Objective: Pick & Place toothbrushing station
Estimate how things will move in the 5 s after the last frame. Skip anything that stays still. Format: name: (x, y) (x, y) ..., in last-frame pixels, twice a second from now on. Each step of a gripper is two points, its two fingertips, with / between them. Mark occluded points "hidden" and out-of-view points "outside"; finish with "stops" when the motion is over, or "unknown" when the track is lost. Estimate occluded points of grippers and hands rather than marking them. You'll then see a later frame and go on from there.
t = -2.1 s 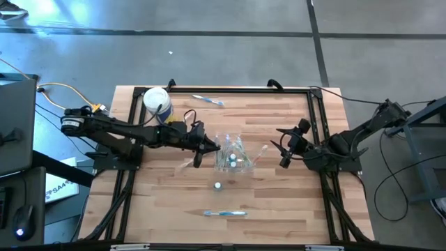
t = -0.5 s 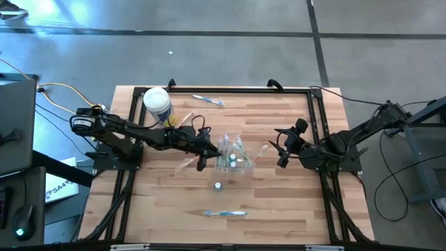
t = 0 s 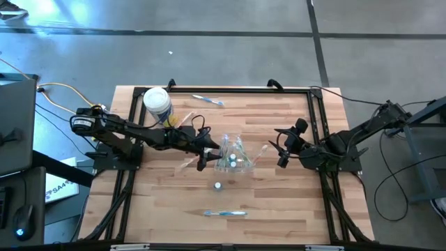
pale pink and white toothbrush: (194, 158) (194, 158) (194, 158) (194, 158) (194, 158) (195, 158) (196, 158) (196, 157) (194, 152) (193, 136) (192, 119)
robot's left gripper: (222, 149)/(222, 158) (221, 146)/(222, 156) (217, 148)/(218, 159) (191, 144)/(193, 155) (184, 151)/(187, 160) (186, 153)/(191, 161) (184, 159)/(188, 167) (182, 163)/(183, 163) (176, 156)/(176, 156) (178, 138)/(178, 138) (184, 114)/(184, 114)

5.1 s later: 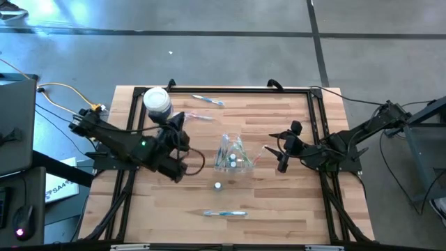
pale pink and white toothbrush: (192, 116) (211, 139) (230, 161) (239, 165) (244, 163) (249, 162) (250, 162) (253, 160) (269, 147) (274, 145) (268, 150)
robot's left gripper: (184, 113)/(184, 113) (200, 124)/(200, 125) (223, 145)/(223, 145) (243, 154)/(243, 154) (246, 151)/(245, 151) (249, 145)/(248, 145) (250, 148)/(249, 148) (253, 154)/(247, 155) (233, 128)/(230, 133) (208, 113)/(209, 126) (203, 128)/(201, 140)
robot's right gripper: (265, 146)/(269, 135) (260, 152)/(262, 141) (254, 148)/(254, 139) (248, 166)/(245, 157) (249, 168)/(245, 158) (249, 168)/(246, 162) (248, 165)/(247, 163) (247, 164)/(247, 163) (263, 144)/(263, 144) (278, 147)/(278, 147) (271, 158)/(271, 157)

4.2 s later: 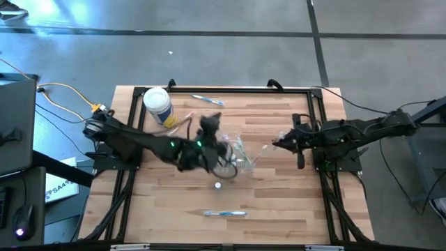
pale pink and white toothbrush: (277, 142) (272, 147) (266, 152) (261, 155) (256, 155) (251, 155) (249, 155) (249, 155) (251, 157) (254, 158) (255, 159)
robot's left gripper: (221, 113)/(220, 120) (205, 124)/(204, 137) (202, 132)/(201, 144) (201, 136)/(200, 148) (200, 137)/(199, 149) (203, 137)/(203, 149) (203, 138)/(203, 150) stops
robot's right gripper: (272, 143)/(272, 143) (274, 154)/(274, 154) (266, 161)/(266, 160) (256, 157)/(256, 157) (250, 156)/(250, 155) (243, 160)/(243, 160) (243, 161)/(243, 158) (244, 165)/(244, 158) (247, 165)/(247, 158) (248, 168)/(247, 161) (249, 169)/(249, 162)

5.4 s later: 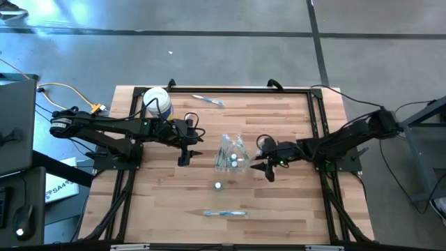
robot's left gripper: (203, 141)/(202, 153) (203, 141)/(202, 153) (203, 141)/(202, 153) (203, 141)/(202, 153) (202, 154)/(199, 165) (202, 178)/(195, 190) (213, 178)/(210, 190) (216, 176)/(216, 188) (217, 178)/(217, 190) (219, 179)/(218, 190) (219, 183)/(219, 190)
robot's right gripper: (250, 167)/(251, 160) (259, 165)/(260, 159) (261, 165)/(262, 158) (263, 169)/(263, 162) (268, 177)/(265, 170) (268, 179)/(265, 171) (267, 179)/(264, 171) (264, 180)/(261, 172) stops

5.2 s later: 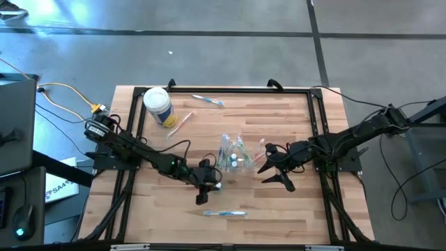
small green bottle with white cap: (217, 186) (218, 186) (225, 178) (232, 170) (237, 167) (240, 164) (240, 163) (243, 160) (244, 159) (244, 160) (246, 156)
robot's left gripper: (219, 185)/(219, 189) (219, 184)/(219, 188) (228, 181)/(227, 185) (235, 163)/(235, 168) (241, 166)/(240, 170) (242, 161)/(242, 166) (243, 160)/(242, 165) (246, 158)/(245, 163) (246, 155)/(246, 160) (248, 153)/(247, 162) (240, 140)/(240, 156)
robot's right gripper: (261, 182)/(258, 173) (261, 182)/(258, 174) (260, 183)/(256, 174) (249, 177)/(246, 168) (246, 170)/(245, 161) (245, 168)/(244, 160) (245, 167)/(245, 158) (245, 168)/(244, 156) (244, 165)/(244, 158) (244, 163)/(244, 160) (248, 154)/(248, 151)

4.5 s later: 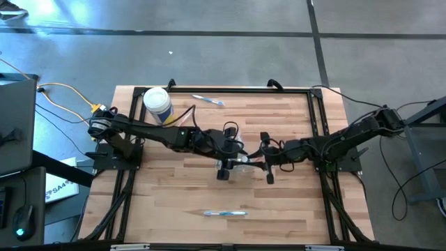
robot's left gripper: (248, 153)/(247, 162) (240, 140)/(240, 156) (211, 128)/(212, 144) (199, 128)/(201, 143) (194, 140)/(196, 154) (195, 151)/(195, 166) stops
robot's right gripper: (244, 163)/(244, 160) (248, 154)/(248, 151) (250, 149)/(251, 147) (246, 157)/(248, 155) (239, 162)/(241, 161) (240, 162)/(242, 161) (240, 160)/(243, 159) (240, 156)/(242, 155) stops

